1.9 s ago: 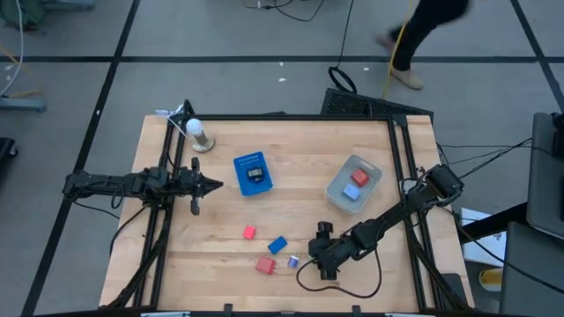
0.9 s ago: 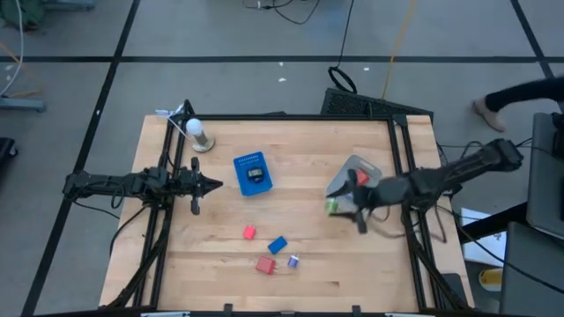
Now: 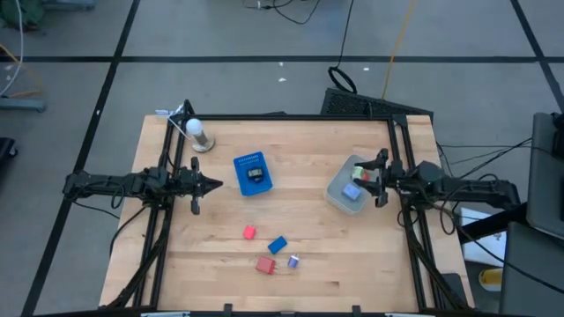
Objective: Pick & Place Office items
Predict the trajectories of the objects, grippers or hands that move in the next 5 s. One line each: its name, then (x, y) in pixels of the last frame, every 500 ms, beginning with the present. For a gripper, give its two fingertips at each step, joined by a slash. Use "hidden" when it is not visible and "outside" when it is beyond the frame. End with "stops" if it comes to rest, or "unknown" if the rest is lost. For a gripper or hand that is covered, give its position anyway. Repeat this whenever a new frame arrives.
robot's right gripper: (356, 177)/(357, 164) (354, 181)/(355, 168) (353, 181)/(354, 169) (355, 180)/(356, 167) (354, 169)/(357, 156) (348, 171)/(352, 160) (350, 180)/(355, 170) (351, 184)/(356, 174) (350, 184)/(357, 171) (350, 173)/(356, 160) (349, 165)/(349, 163)

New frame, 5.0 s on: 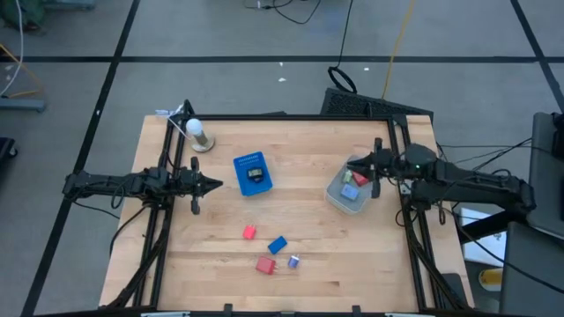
robot's left gripper: (223, 184)/(223, 185) (223, 184)/(223, 185) (223, 184)/(223, 185) (223, 183)/(223, 184) (237, 189)/(237, 190) (271, 221)/(271, 223) (280, 231)/(282, 243) (275, 225)/(278, 243) (273, 210)/(276, 227) (275, 214)/(280, 230) (270, 212)/(276, 228)
robot's right gripper: (349, 165)/(349, 163) (354, 170)/(354, 170) (351, 175)/(351, 175) stops

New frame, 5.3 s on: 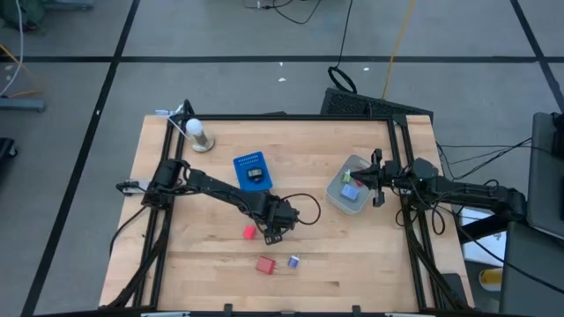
blue rectangular device: hidden hidden (279, 217) (236, 187) (218, 173) (211, 166) (211, 167) (212, 167) (217, 163) (235, 163) (244, 166)
robot's left gripper: (267, 210)/(271, 226) (272, 218)/(272, 226) (275, 212)/(275, 221) (233, 184)/(234, 195) (217, 167)/(220, 176) (211, 165)/(214, 173) (214, 168)/(217, 175) (214, 168)/(217, 175) (213, 159)/(216, 166) (239, 161)/(242, 169) (250, 170)/(254, 177)

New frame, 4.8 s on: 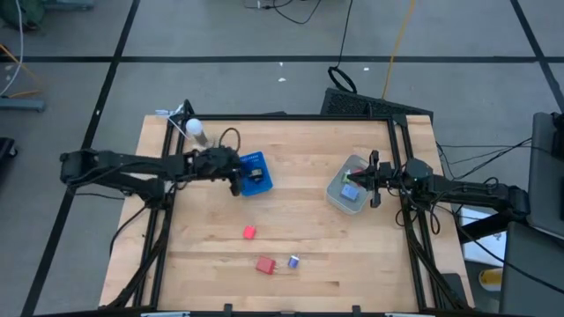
robot's left gripper: (248, 166)/(252, 173) (251, 172)/(255, 178) (252, 169)/(257, 178) (255, 169)/(259, 179) (257, 185)/(256, 189) (236, 168)/(236, 168) (226, 160)/(226, 160) (217, 163)/(217, 163) (218, 167)/(218, 167) (221, 172)/(221, 172) (222, 172)/(222, 172)

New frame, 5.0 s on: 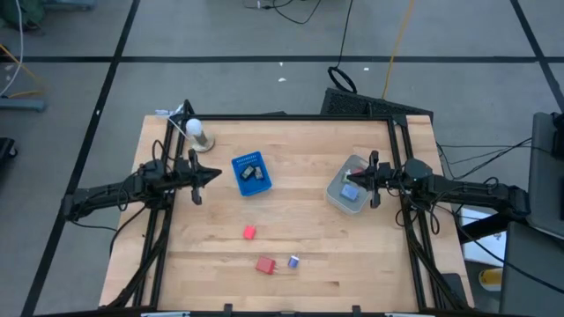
purple and white USB charger: (293, 262) (293, 262) (293, 262) (293, 262) (293, 262) (293, 262) (293, 262) (293, 262) (292, 261) (291, 253) (319, 201)
robot's right gripper: (347, 180)/(347, 179) (348, 183)/(348, 183) (329, 205)/(329, 205) (303, 232)/(301, 225) (300, 261)/(290, 246) (296, 268)/(285, 254) (295, 268)/(284, 256) (296, 266)/(286, 257) (294, 263)/(288, 258) (291, 260)/(285, 253) (323, 200)/(320, 191)

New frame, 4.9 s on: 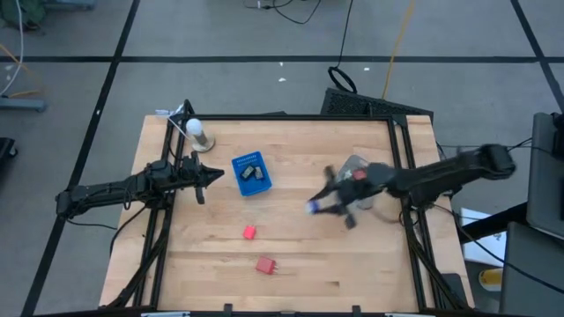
purple and white USB charger: (312, 207) (346, 178) (352, 172) (351, 174) (349, 172) (351, 173) (354, 176) hidden hidden (352, 183) (352, 183)
robot's right gripper: (313, 211)/(309, 202) (346, 182)/(346, 174) (351, 175)/(352, 168) (350, 177)/(351, 170) (348, 179)/(349, 172) (346, 173)/(349, 166) (354, 174)/(358, 168) (355, 177)/(358, 171) (353, 179)/(358, 171) (348, 171)/(353, 162) (348, 169)/(348, 167)

